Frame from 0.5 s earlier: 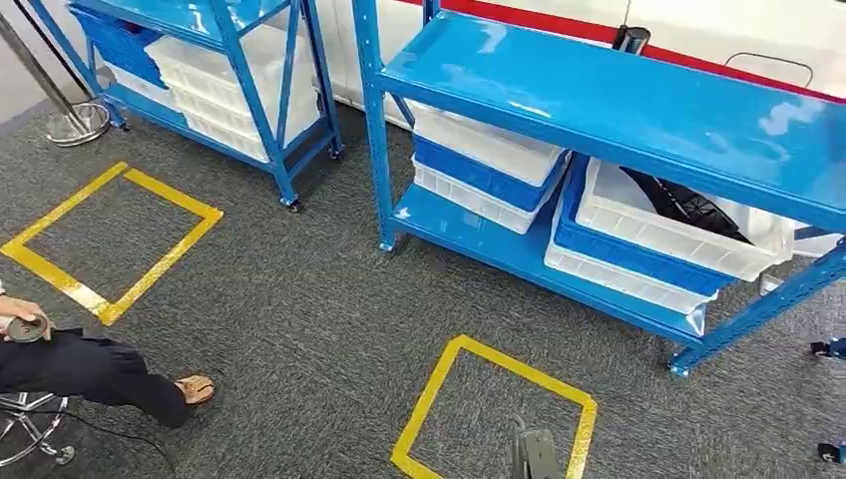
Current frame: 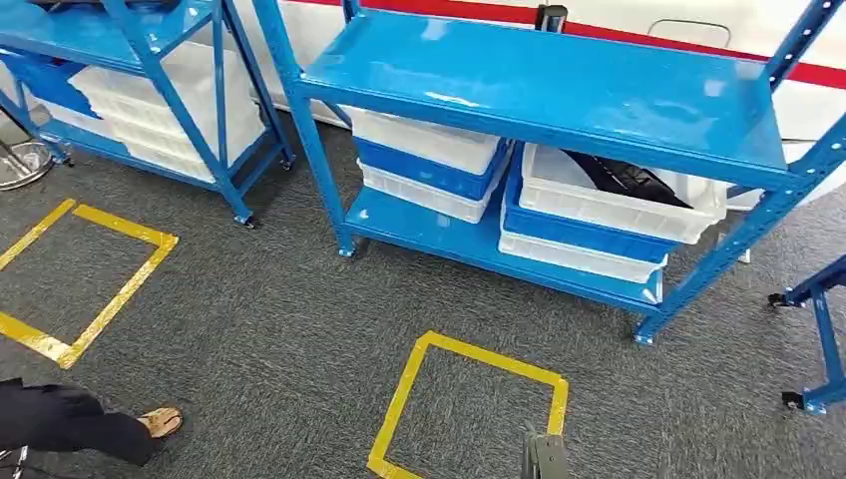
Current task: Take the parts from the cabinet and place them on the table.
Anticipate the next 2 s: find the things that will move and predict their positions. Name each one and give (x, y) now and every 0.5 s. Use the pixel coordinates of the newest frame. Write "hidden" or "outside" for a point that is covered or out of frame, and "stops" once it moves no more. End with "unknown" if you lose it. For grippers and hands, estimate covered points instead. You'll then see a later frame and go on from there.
robot's right hand: (532, 440) (535, 442) (538, 444) (549, 464) outside

